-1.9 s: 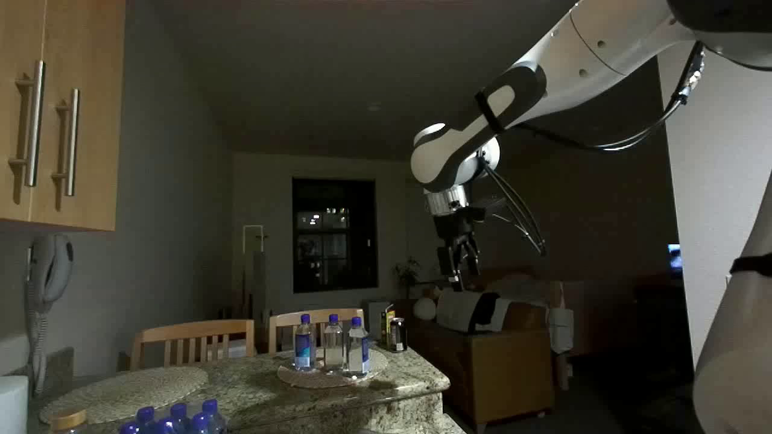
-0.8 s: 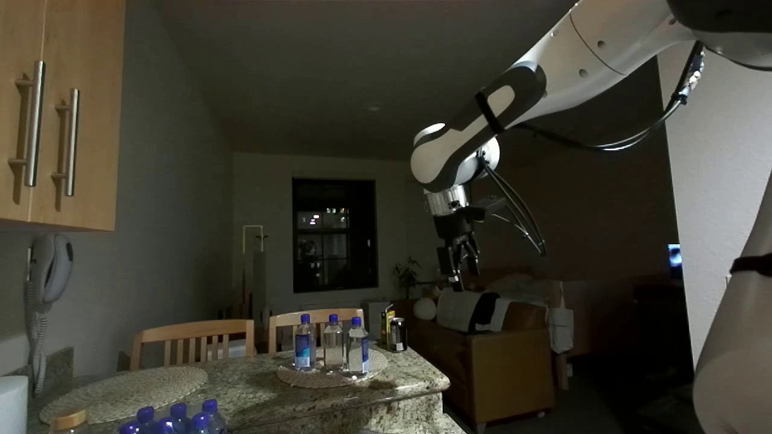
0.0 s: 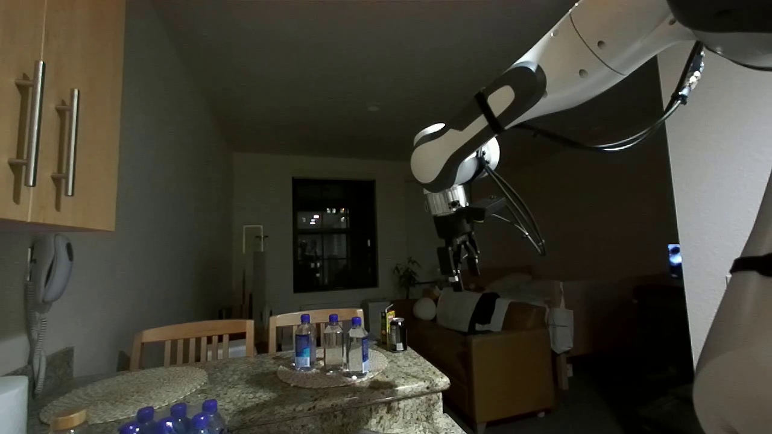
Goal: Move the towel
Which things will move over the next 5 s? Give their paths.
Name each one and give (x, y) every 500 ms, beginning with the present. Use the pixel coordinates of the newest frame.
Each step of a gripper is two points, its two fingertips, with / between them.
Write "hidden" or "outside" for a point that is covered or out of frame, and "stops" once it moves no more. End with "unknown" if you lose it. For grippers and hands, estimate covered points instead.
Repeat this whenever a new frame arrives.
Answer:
gripper: (476, 276)/(460, 290) (470, 276)/(455, 290) (459, 295)/(442, 309) (463, 301)/(447, 315) (465, 305)/(448, 317) (483, 333)/(463, 342) (498, 374)/(477, 385) (497, 403)/(475, 417) (496, 403)/(474, 417) outside outside

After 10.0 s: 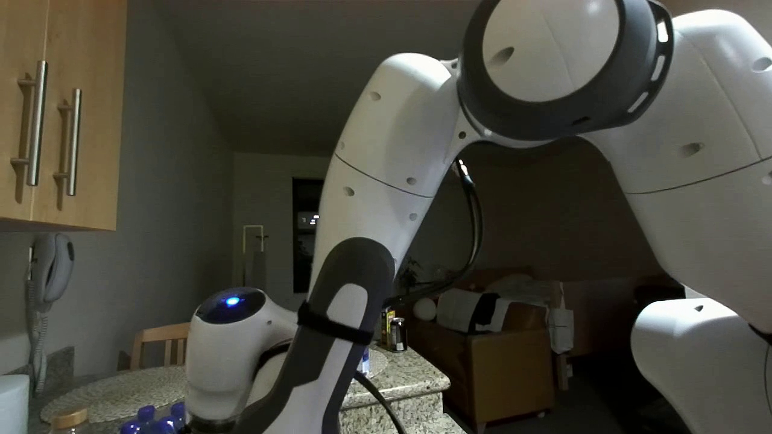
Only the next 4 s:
gripper: outside outside outside outside outside outside (345, 423)/outside (357, 402)/(307, 425) (363, 395)/(316, 417)

